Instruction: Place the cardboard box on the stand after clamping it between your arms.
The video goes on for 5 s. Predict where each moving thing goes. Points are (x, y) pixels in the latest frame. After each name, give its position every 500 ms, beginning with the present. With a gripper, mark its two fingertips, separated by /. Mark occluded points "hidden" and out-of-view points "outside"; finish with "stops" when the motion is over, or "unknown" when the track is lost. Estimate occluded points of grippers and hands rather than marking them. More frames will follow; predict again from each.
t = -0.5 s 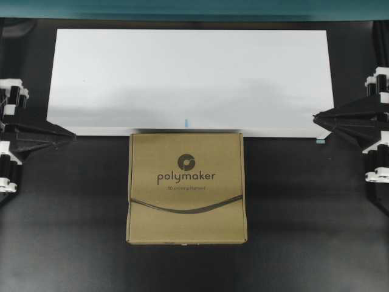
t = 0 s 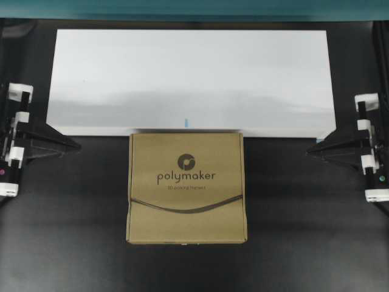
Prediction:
brown cardboard box: (187, 189) (187, 189) (187, 189) (187, 189) (188, 189) (188, 189) (187, 183) (188, 173) (189, 163) (187, 150) (184, 136)
robot's left gripper: (82, 143)/(82, 148) (96, 162)/(94, 170) (113, 165)/(110, 202) (127, 175)/(125, 210) (146, 180)/(144, 215) (146, 179)/(143, 214) (149, 177)/(145, 214) (147, 167)/(144, 206) (146, 141)/(144, 184) (142, 129)/(142, 170) (139, 114)/(140, 155)
robot's right gripper: (310, 158)/(310, 152) (301, 177)/(299, 163) (279, 203)/(276, 164) (251, 209)/(249, 172) (238, 211)/(237, 175) (233, 212)/(232, 175) (234, 212)/(233, 175) (241, 207)/(240, 167) (245, 196)/(244, 153) (240, 183)/(241, 141) (233, 166)/(234, 125)

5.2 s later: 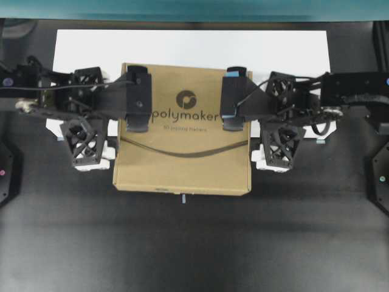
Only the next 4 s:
brown cardboard box: (184, 130) (183, 114) (182, 98) (180, 83) (179, 77) (179, 73) stops
robot's left gripper: (139, 106)/(140, 146) (133, 81)/(139, 118) (132, 66)/(140, 101) (130, 57)/(139, 91) (125, 46)/(137, 79) (117, 49)/(129, 82) (78, 43)/(92, 80) (46, 70)/(53, 115) (46, 98)/(43, 146)
robot's right gripper: (232, 161)/(233, 121) (226, 142)/(230, 103) (223, 119)/(226, 81) (223, 102)/(228, 65) (222, 94)/(226, 58) (229, 87)/(236, 50) (259, 86)/(271, 47) (283, 133)/(287, 88) (323, 164)/(318, 114)

